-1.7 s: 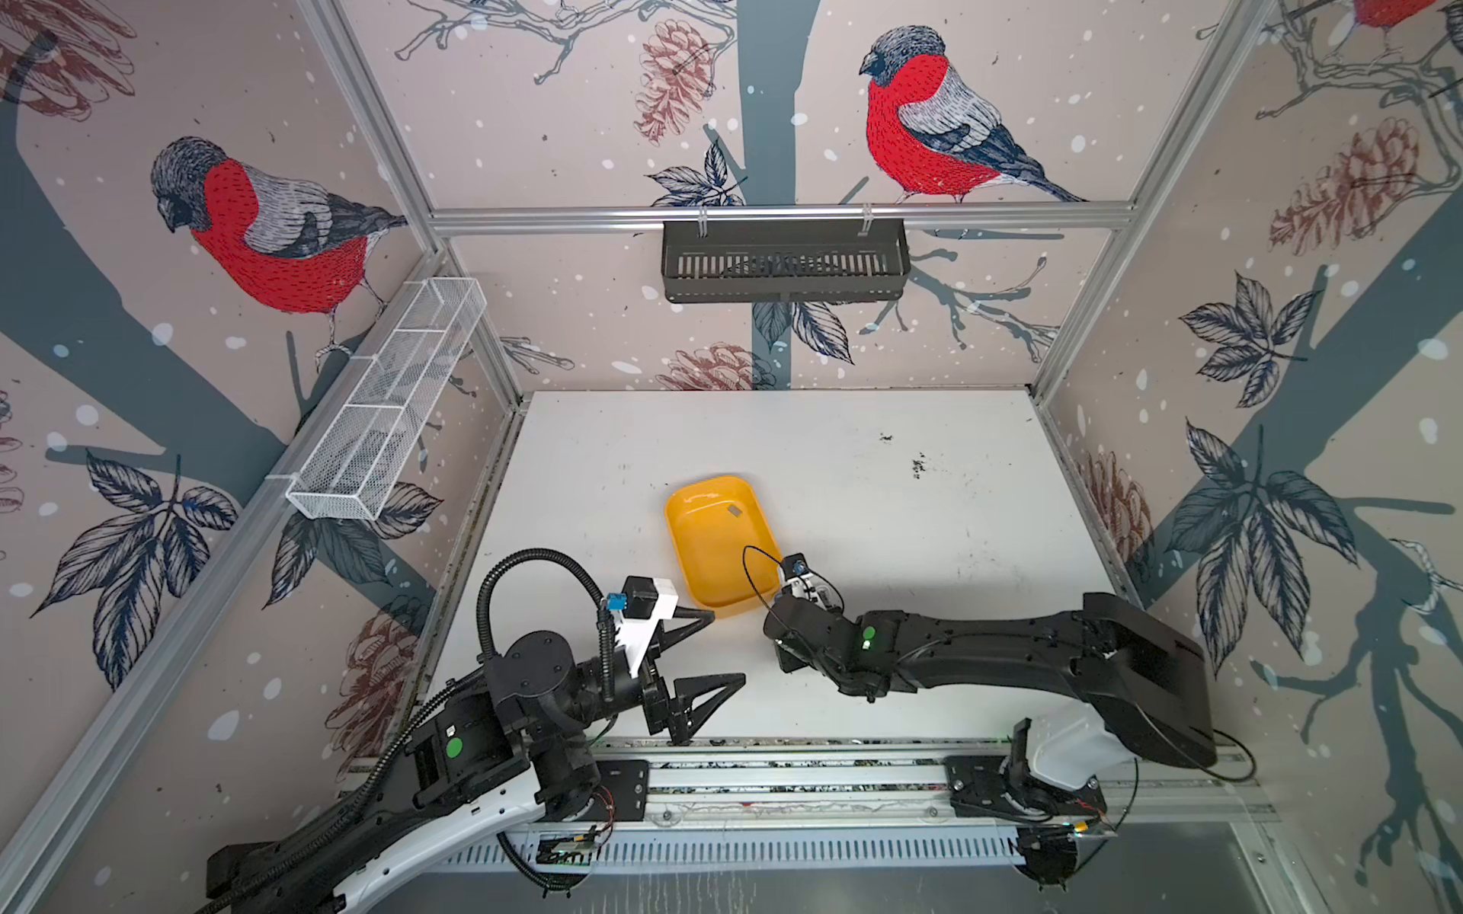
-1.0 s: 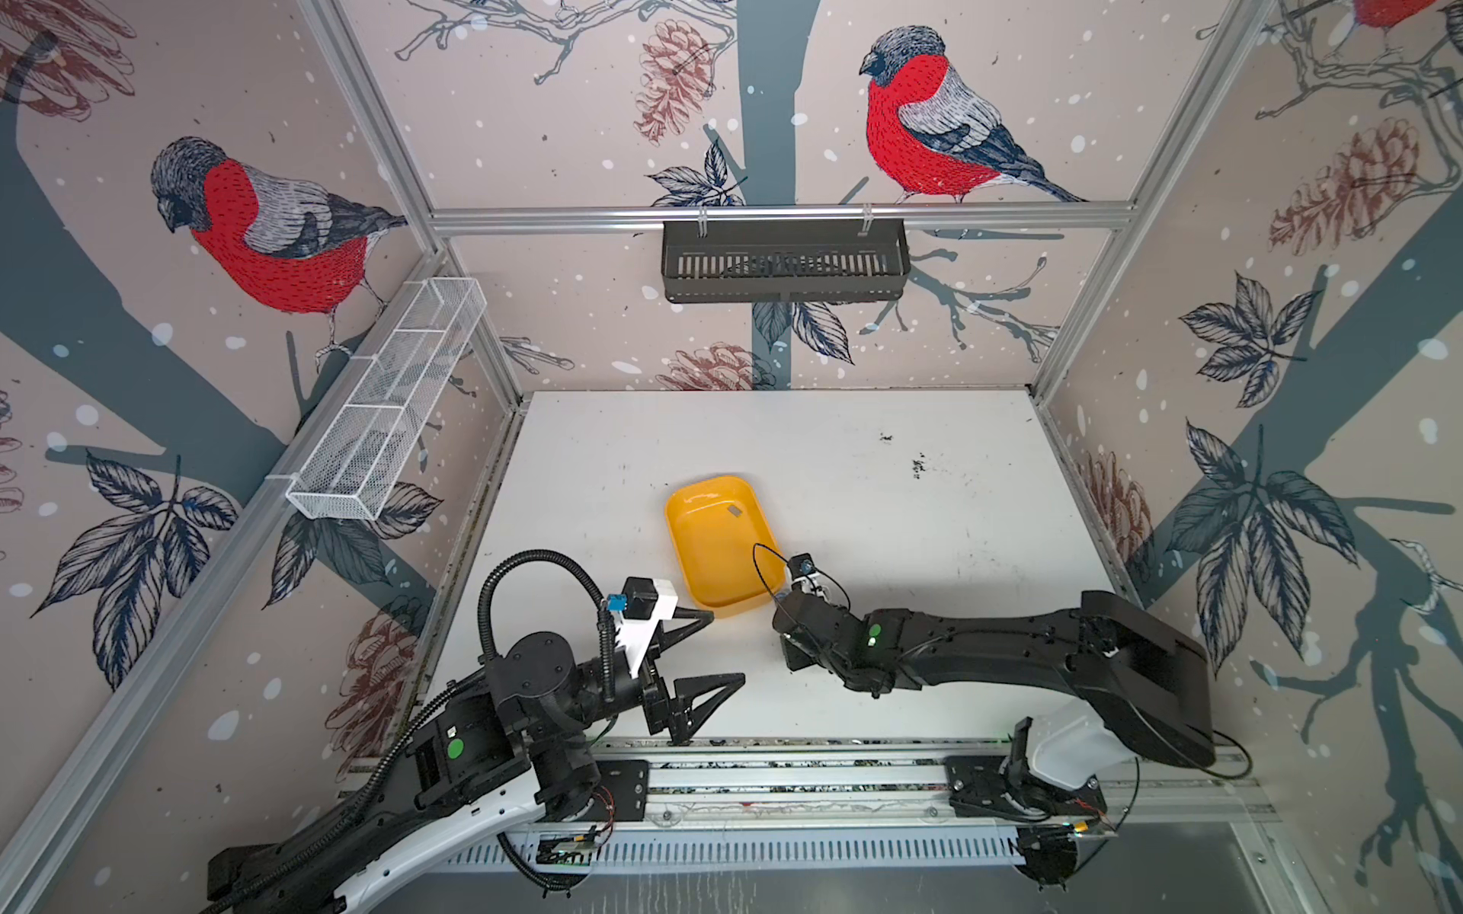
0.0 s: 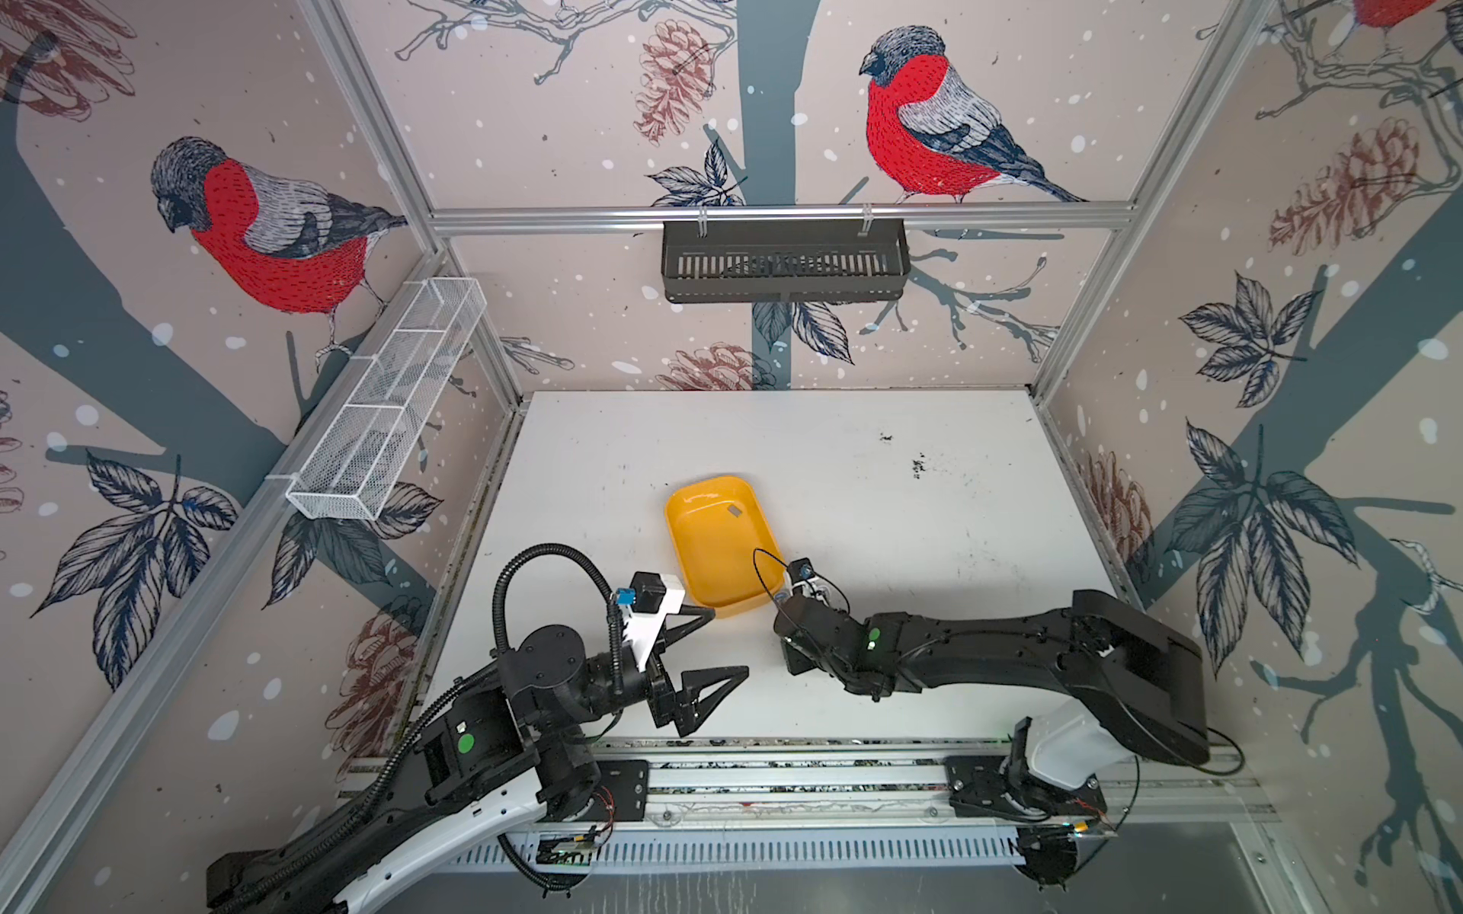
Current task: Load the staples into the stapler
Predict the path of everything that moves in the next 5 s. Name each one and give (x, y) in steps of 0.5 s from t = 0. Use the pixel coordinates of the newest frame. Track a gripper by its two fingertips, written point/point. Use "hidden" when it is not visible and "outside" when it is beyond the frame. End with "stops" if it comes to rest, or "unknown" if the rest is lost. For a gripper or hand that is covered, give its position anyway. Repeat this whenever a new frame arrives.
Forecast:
robot's right gripper: (789, 629)/(795, 627) (786, 625)/(793, 623) (788, 629)/(794, 627) (789, 632)/(796, 630) (789, 633)/(796, 631) (788, 634)/(794, 632) (789, 638)/(797, 636) (787, 639)/(799, 636) (786, 628)/(801, 624) (815, 621)/(832, 616) (843, 625)/(861, 622)

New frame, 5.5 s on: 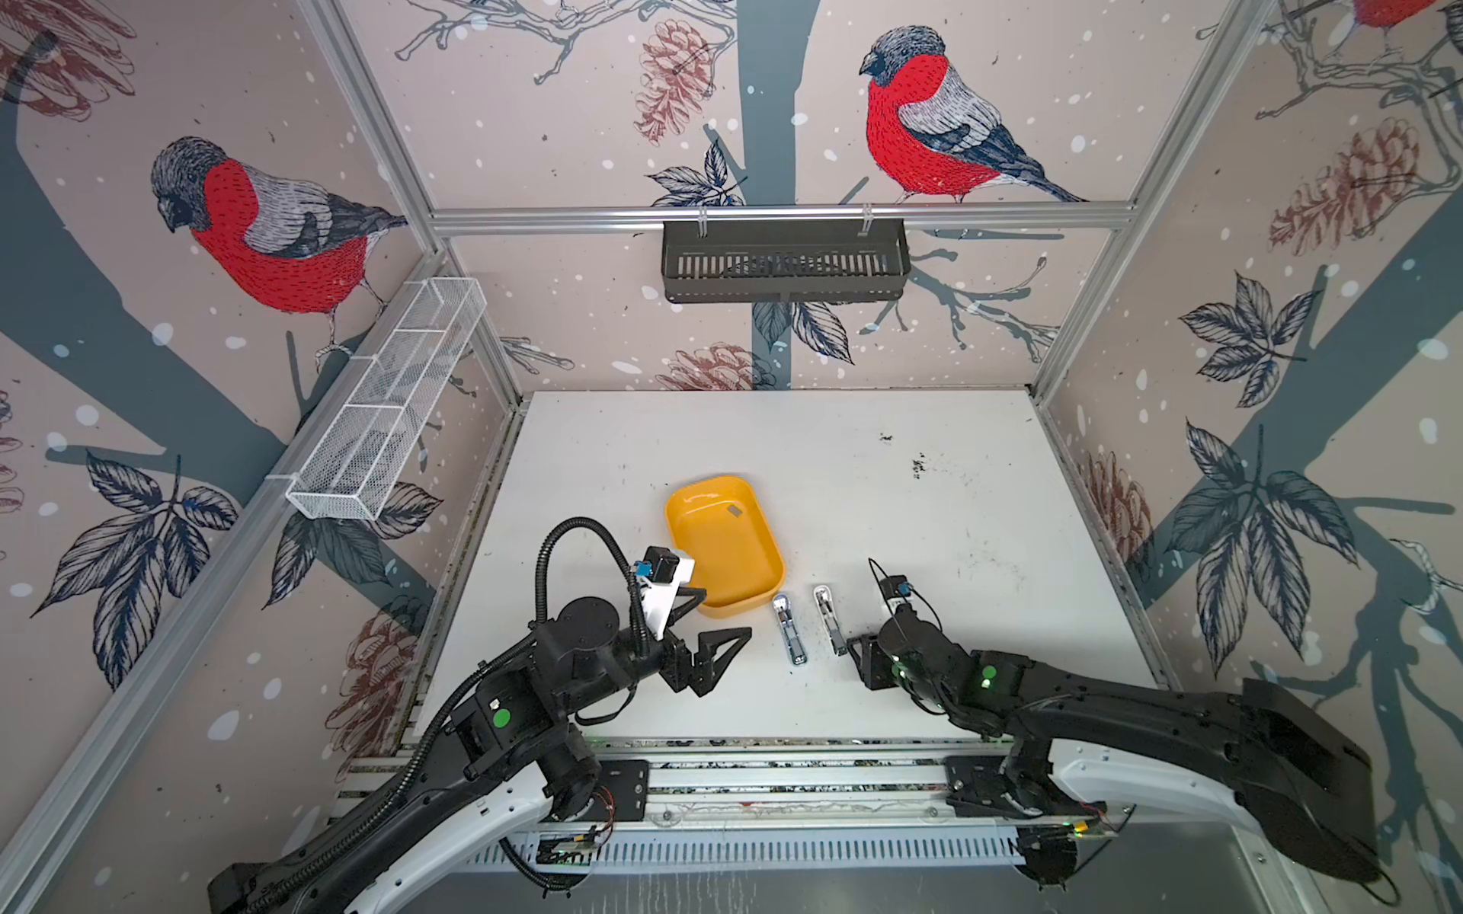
robot's left gripper: (707, 594)/(750, 631) (722, 591)/(769, 614) (737, 593)/(782, 614) (748, 610)/(795, 625) (748, 613)/(794, 625) (748, 614)/(794, 626) stops
robot's right gripper: (848, 643)/(870, 641) (832, 647)/(855, 643) (845, 644)/(865, 642) (857, 628)/(869, 627) (859, 645)/(863, 645) (851, 655)/(854, 655) (838, 650)/(842, 650) (853, 635)/(858, 634) stops

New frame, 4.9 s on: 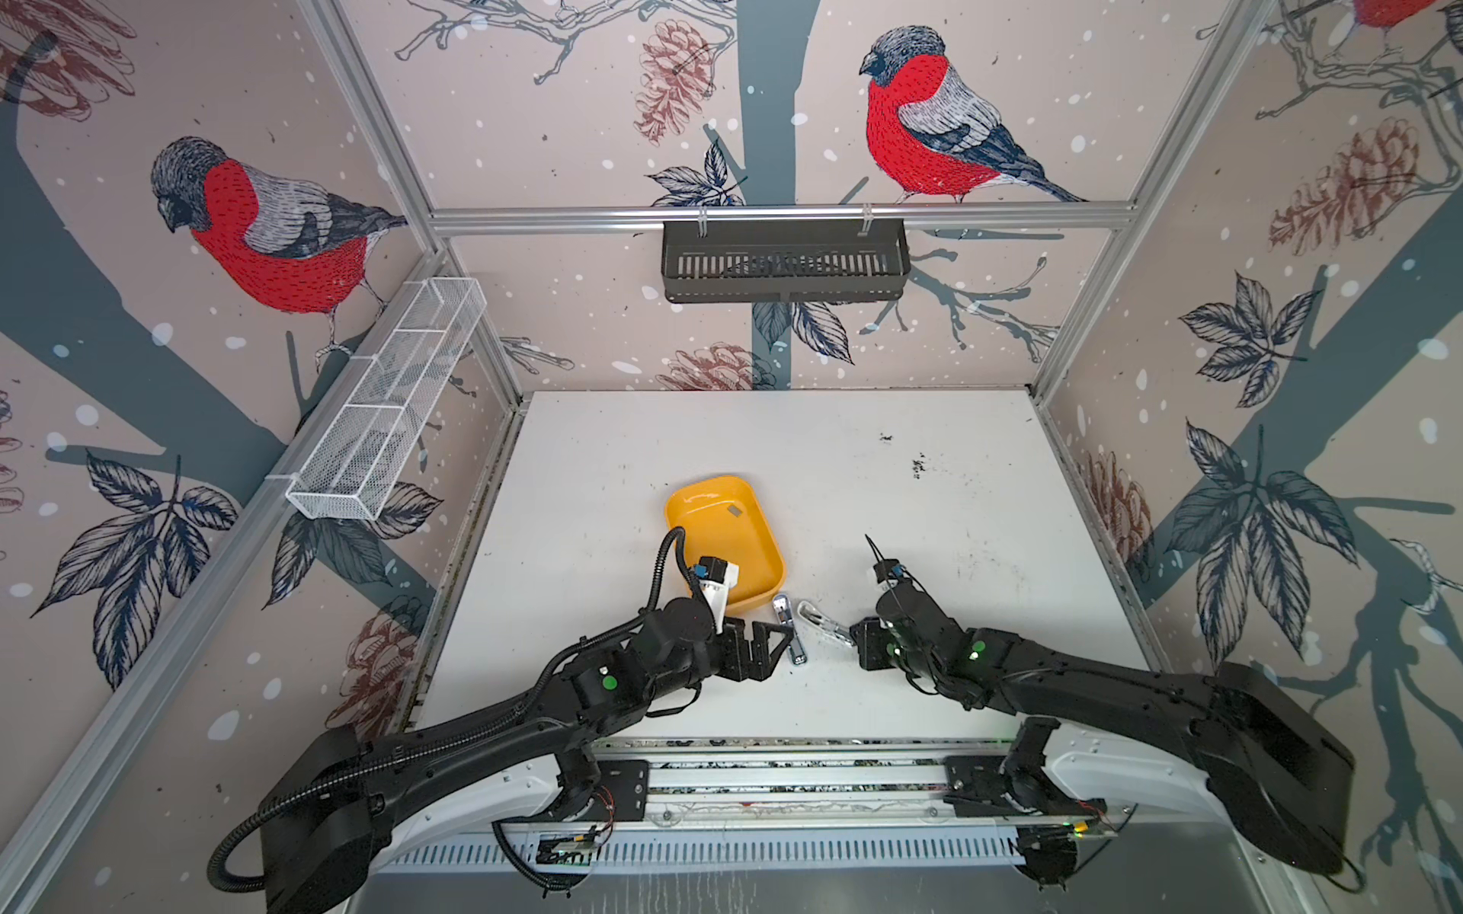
robot's left gripper: (745, 624)/(791, 632) (744, 625)/(790, 633) (748, 626)/(793, 633) (769, 638)/(813, 641) (787, 640)/(829, 642) (799, 641)/(840, 642) (809, 637)/(849, 638) (823, 635)/(857, 637) (835, 635)/(853, 635) stops

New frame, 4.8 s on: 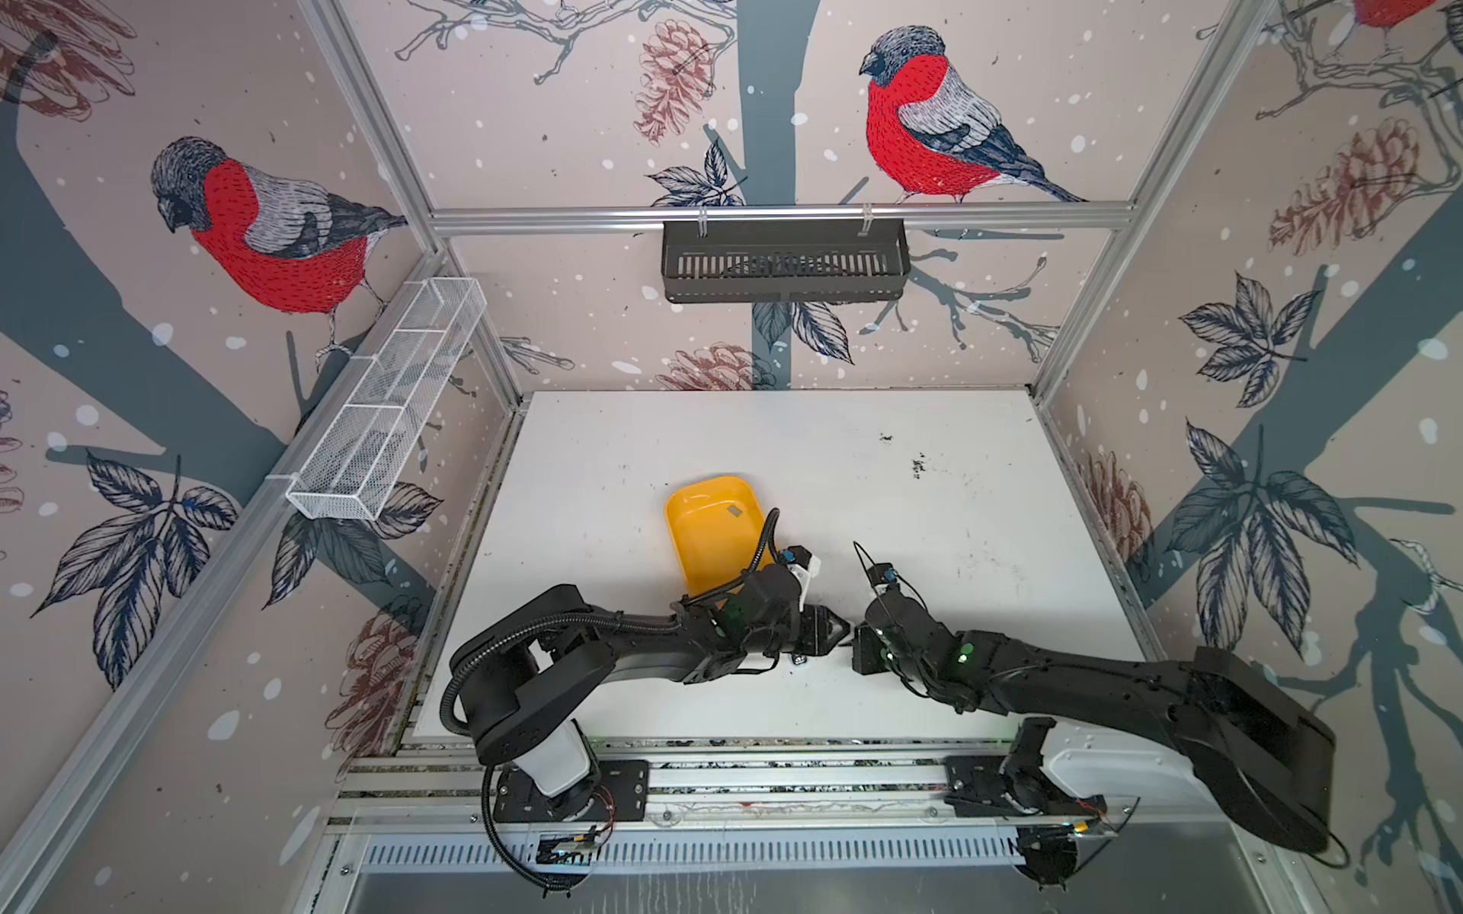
robot's right gripper: (852, 634)/(854, 633) (853, 629)/(861, 628) (864, 616)/(881, 615) (874, 621)/(892, 618) (875, 625)/(893, 622) (880, 624)/(896, 623) (883, 624)/(897, 625) (864, 614)/(883, 622) (854, 607)/(874, 615) stops

